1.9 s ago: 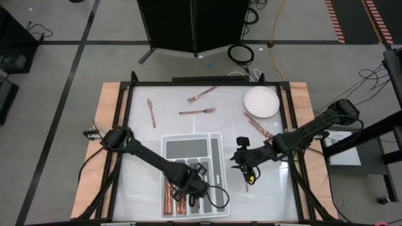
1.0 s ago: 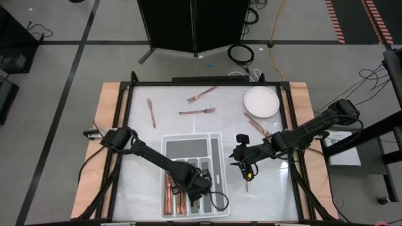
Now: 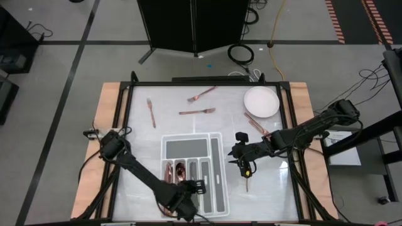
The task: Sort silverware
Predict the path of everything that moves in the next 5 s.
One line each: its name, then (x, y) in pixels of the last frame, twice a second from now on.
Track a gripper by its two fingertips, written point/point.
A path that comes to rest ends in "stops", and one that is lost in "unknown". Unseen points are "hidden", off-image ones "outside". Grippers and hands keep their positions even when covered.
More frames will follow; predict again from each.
copper fork: (194, 186) (191, 185) (182, 158) (179, 146) (189, 173) (194, 184) stops
robot's left gripper: (195, 182)/(195, 182) (193, 179)/(193, 179) (187, 164)/(187, 164) (176, 139)/(176, 139) (192, 180)/(192, 180) (195, 182)/(195, 182) (196, 183)/(194, 184) (196, 183)/(194, 183) (193, 169)/(192, 173) (166, 144)/(167, 148) (169, 141)/(171, 145)
robot's right gripper: (229, 162)/(228, 156) (229, 162)/(228, 156) (228, 162)/(228, 156) (223, 155)/(224, 149) (222, 154)/(222, 148) (223, 154)/(223, 148) (224, 155)/(224, 149) (224, 155)/(224, 149) (231, 158)/(232, 152) (248, 162)/(252, 159) (247, 169)/(251, 165)

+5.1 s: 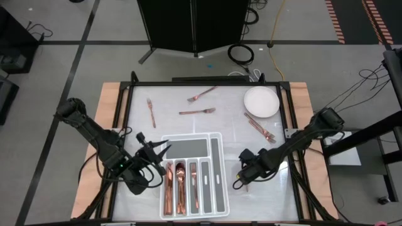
copper fork: (247, 174) (247, 176) (244, 167) (220, 174) (210, 178) (203, 176) (198, 173) (199, 171) (199, 168) stops
robot's left gripper: (169, 140)/(172, 144) (170, 141)/(172, 145) (177, 148)/(179, 152) (204, 172)/(205, 177) (199, 168)/(200, 173) (197, 167)/(197, 172) (199, 168)/(198, 173) (198, 168)/(197, 173) (199, 165)/(199, 171) (199, 167)/(199, 172) (202, 162)/(201, 167)
robot's right gripper: (246, 169)/(250, 165) (247, 171)/(249, 169) (243, 164)/(243, 164) (217, 171)/(217, 171) (210, 178)/(210, 178) (204, 177)/(204, 177) (200, 172)/(200, 172) (201, 170)/(201, 170) (198, 165)/(198, 165) (197, 163)/(197, 163) (197, 160)/(197, 160)

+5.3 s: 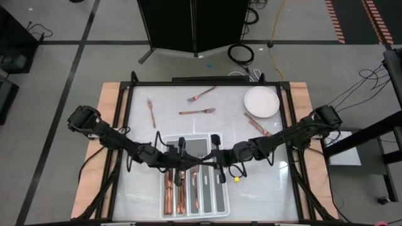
copper fork: (197, 166) (195, 174) (194, 180) (195, 184) stops
copper fork: (262, 132) (262, 132) (262, 132) (262, 132) (262, 132) (262, 132) (262, 132) (262, 132) (262, 132) (258, 133) (246, 137)
robot's left gripper: (203, 162)/(203, 163) (191, 155)/(191, 155) (191, 178)/(191, 178) (193, 173)/(193, 173) (192, 175)/(196, 175) (203, 151)/(208, 156) (215, 136)/(217, 142) (198, 125)/(199, 131) (190, 129)/(190, 135) (189, 137)/(188, 144) (197, 132)/(199, 136)
robot's right gripper: (197, 161)/(197, 160) (224, 157)/(223, 149) (241, 154)/(240, 147) (249, 159)/(248, 152) (247, 158)/(246, 151) (249, 148)/(250, 142) (257, 138)/(260, 133) (260, 135)/(263, 131) (262, 137)/(264, 135) (260, 137)/(260, 137) (248, 137)/(248, 137)

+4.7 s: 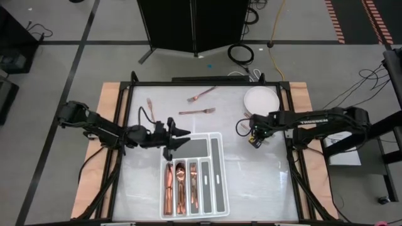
copper fork: (255, 134) (241, 140) (225, 159) (211, 162) (204, 161) (198, 158) (193, 155) (188, 159) (192, 178) (194, 185) (194, 185)
robot's left gripper: (191, 133)/(190, 139) (200, 133)/(201, 137) (202, 147)/(204, 147) (202, 163)/(205, 164) (203, 162)/(205, 163) (203, 162)/(204, 163) (199, 159)/(199, 159) (183, 162)/(183, 162) (191, 180)/(191, 180) (199, 195)/(199, 195) (194, 191)/(195, 191)
robot's right gripper: (255, 136)/(255, 136) (242, 142)/(242, 141) (225, 158)/(225, 158) (211, 161)/(211, 161) (207, 158)/(207, 158) (205, 158)/(205, 158) (214, 155)/(211, 150) (224, 163)/(222, 157) (225, 166)/(223, 160) (225, 177)/(224, 171) (225, 191)/(223, 185)

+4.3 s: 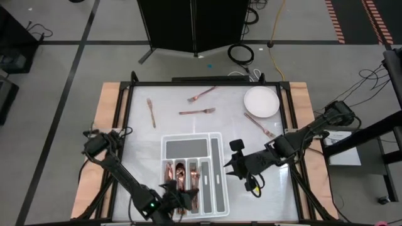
robot's left gripper: (199, 189)/(199, 189) (196, 195)/(196, 195) (195, 185)/(196, 185) (195, 185)/(196, 186) (192, 181)/(194, 182) (173, 150)/(176, 152) (196, 130)/(197, 132) (186, 110)/(188, 113) (198, 110)/(198, 116) stops
robot's right gripper: (226, 173)/(225, 167) (225, 188)/(223, 182) (227, 198)/(225, 191) (231, 202)/(228, 196) (231, 202)/(229, 195) (231, 202)/(229, 195) (234, 196)/(232, 190) (234, 176)/(232, 171) (239, 159)/(238, 154) (242, 160)/(241, 155) (242, 160)/(241, 155)

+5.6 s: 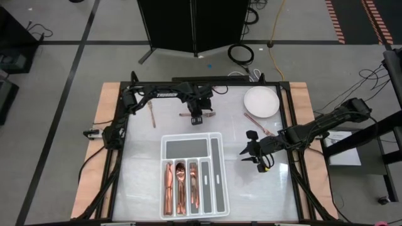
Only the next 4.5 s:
copper fork: (198, 114) (198, 124) (199, 134) (194, 161) (192, 180) (193, 185) stops
robot's left gripper: (197, 116)/(197, 117) (201, 113)/(201, 113) (202, 136)/(202, 136) (202, 175)/(202, 175) (193, 180)/(193, 180) (197, 181)/(197, 181) (198, 183)/(198, 183) (197, 182)/(201, 182) (193, 165)/(196, 168) (190, 129)/(193, 134)
robot's right gripper: (241, 160)/(240, 155) (241, 160)/(240, 155) (242, 160)/(241, 155) (241, 167)/(240, 162) (240, 187)/(238, 182) (238, 193)/(236, 188) (238, 193)/(236, 188) (238, 193)/(236, 188) (238, 193)/(236, 188) (233, 181)/(232, 176)

